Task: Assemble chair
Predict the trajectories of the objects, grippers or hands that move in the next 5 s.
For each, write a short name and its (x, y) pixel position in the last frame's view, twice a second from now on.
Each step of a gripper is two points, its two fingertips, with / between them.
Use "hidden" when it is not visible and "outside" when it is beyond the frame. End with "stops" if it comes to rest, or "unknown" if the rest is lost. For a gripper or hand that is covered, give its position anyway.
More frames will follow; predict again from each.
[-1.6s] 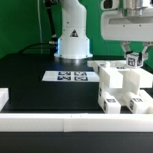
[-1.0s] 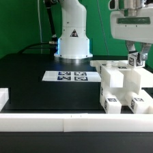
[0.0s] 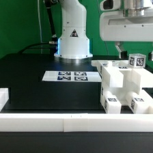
gripper: (126, 58)/(150, 60) (124, 60)/(151, 60) (126, 61)/(148, 60) (131, 60)/(143, 60) (132, 60)/(143, 61) (132, 60)/(143, 61) (134, 60)/(141, 61) (135, 59)/(140, 61) (137, 59)/(139, 61) (132, 57)/(143, 63) (127, 58)/(149, 62)

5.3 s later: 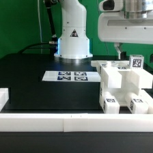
gripper: (126, 59)/(151, 62) (129, 60)/(146, 61) (132, 60)/(143, 61) (133, 60)/(143, 61) (134, 59)/(142, 62) (137, 59)/(143, 62) (138, 58)/(143, 62) (133, 57)/(148, 63) (128, 58)/(151, 62) (125, 60)/(152, 61) (127, 60)/(149, 61)

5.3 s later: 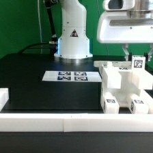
gripper: (132, 60)/(144, 60) (132, 60)/(144, 61) (134, 60)/(144, 61) (136, 59)/(144, 62) (137, 59)/(144, 62) (130, 58)/(152, 63) (127, 59)/outside (126, 61)/(152, 60) (131, 61)/(146, 60) (132, 61)/(144, 61) (133, 60)/(145, 61)

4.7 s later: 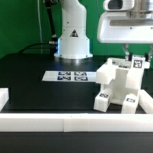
gripper: (133, 60)/(144, 61) (132, 60)/(146, 61) (125, 59)/(152, 61) (126, 45)/(152, 46) (126, 46)/(152, 46) (119, 44)/(143, 44) (116, 45)/(139, 44) (99, 47)/(121, 47) (98, 48)/(120, 47) (90, 55)/(111, 55) (86, 60)/(107, 61)

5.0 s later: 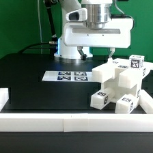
white tagged cube nut: (137, 62) (137, 62) (136, 62) (134, 63) (130, 63) (129, 63) (127, 64) stops
gripper: (86, 60)/(107, 61) (87, 62)/(108, 63) (92, 63)/(113, 64) (98, 63)/(120, 64) (103, 64)/(125, 64) (104, 62)/(127, 63) (102, 60)/(123, 61) (98, 63)/(119, 63) (97, 66)/(118, 67) (99, 72)/(119, 73) (98, 72)/(118, 74)

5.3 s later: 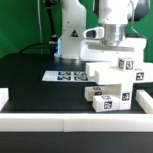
white tagged cube nut: hidden hidden hidden hidden hidden hidden (107, 60) (105, 56) (105, 53) (106, 50) (107, 48)
gripper: (99, 75)/(119, 77) (102, 78)/(121, 80) (102, 79)/(121, 81) (107, 80)/(115, 81) (107, 80)/(115, 81) (105, 69)/(114, 70) (104, 59)/(113, 59) (102, 57)/(111, 57) (98, 52)/(108, 52) (101, 47)/(110, 47) (103, 48)/(113, 47)

